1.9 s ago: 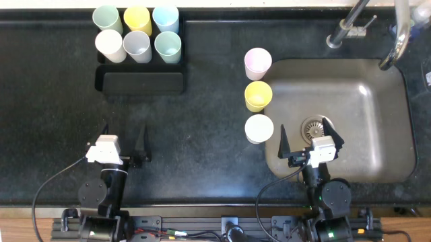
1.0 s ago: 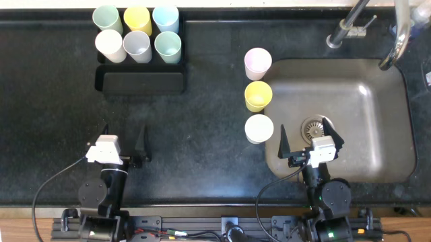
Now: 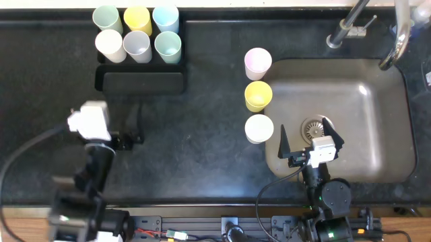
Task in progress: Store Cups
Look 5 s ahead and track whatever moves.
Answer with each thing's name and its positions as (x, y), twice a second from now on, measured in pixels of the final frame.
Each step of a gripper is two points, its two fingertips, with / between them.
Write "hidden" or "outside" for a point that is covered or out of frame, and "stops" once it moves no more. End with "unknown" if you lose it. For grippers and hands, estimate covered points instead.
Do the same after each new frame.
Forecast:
pink cup: (258, 64) (258, 64) (258, 64) (258, 64) (258, 64) (255, 61) (173, 25) (113, 26) (104, 67) stops
left gripper: (96, 102)/(139, 101) (150, 32)/(187, 52) (207, 43)/(237, 56) (230, 54)/(255, 63) (239, 59)/(252, 64) (242, 57)/(248, 60) (155, 24)/(161, 26) (95, 27)/(101, 28) (93, 68)/(98, 69) (91, 69)/(99, 71) (90, 70)/(99, 72)

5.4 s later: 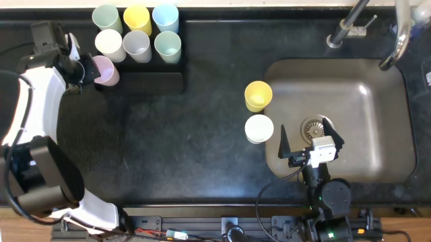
yellow cup: (258, 96) (258, 96) (258, 96) (258, 96) (258, 96) (257, 93) (200, 52) (134, 32) (125, 67) (130, 71) (133, 73)
left gripper: (88, 71)/(99, 73) (131, 70)/(148, 77) (174, 68)/(198, 81) (214, 75)/(240, 90) (234, 85)/(253, 97) (242, 87)/(252, 93) (187, 49)/(192, 52) (120, 31)/(125, 33) (113, 65)/(119, 67) (119, 69)/(125, 71) (122, 71)/(127, 73)

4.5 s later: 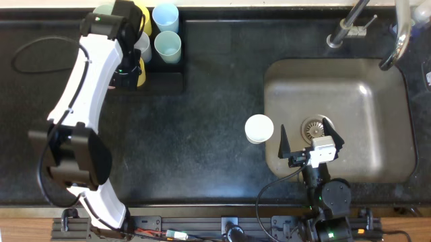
left gripper: (119, 69)/(125, 71) (122, 71)/(127, 73) (120, 71)/(133, 75) (106, 66)/(129, 73) (63, 26)/(108, 29) (66, 77)/(110, 74) (85, 109)/(126, 108) (105, 122)/(142, 121) (110, 124)/(147, 125) stops

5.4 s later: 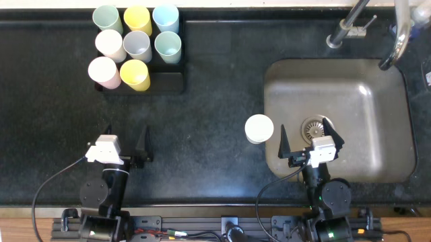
white cup: (259, 129) (259, 129) (259, 129) (259, 129) (259, 129) (261, 124) (250, 97) (209, 67) (173, 75) stops
right gripper: (282, 124)/(323, 118) (274, 129)/(314, 123) (265, 135)/(306, 129) (259, 132)/(296, 129) (263, 129)/(287, 128) (265, 125)/(277, 124) (257, 99)/(263, 98) (218, 69)/(224, 67) (178, 74)/(183, 71) stops

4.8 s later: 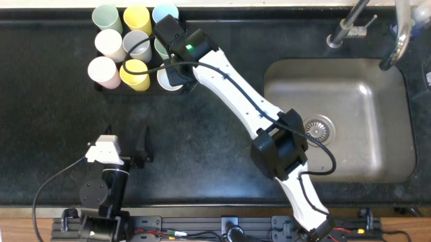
right gripper: (176, 73)/(181, 71) (175, 74)/(181, 71) (170, 76)/(188, 66) (216, 79)/(247, 69) (274, 84)/(320, 74) (307, 99)/(360, 92) (299, 120)/(345, 116) (298, 117)/(345, 113) (296, 118)/(341, 115) (294, 120)/(337, 117) (292, 121)/(333, 118)

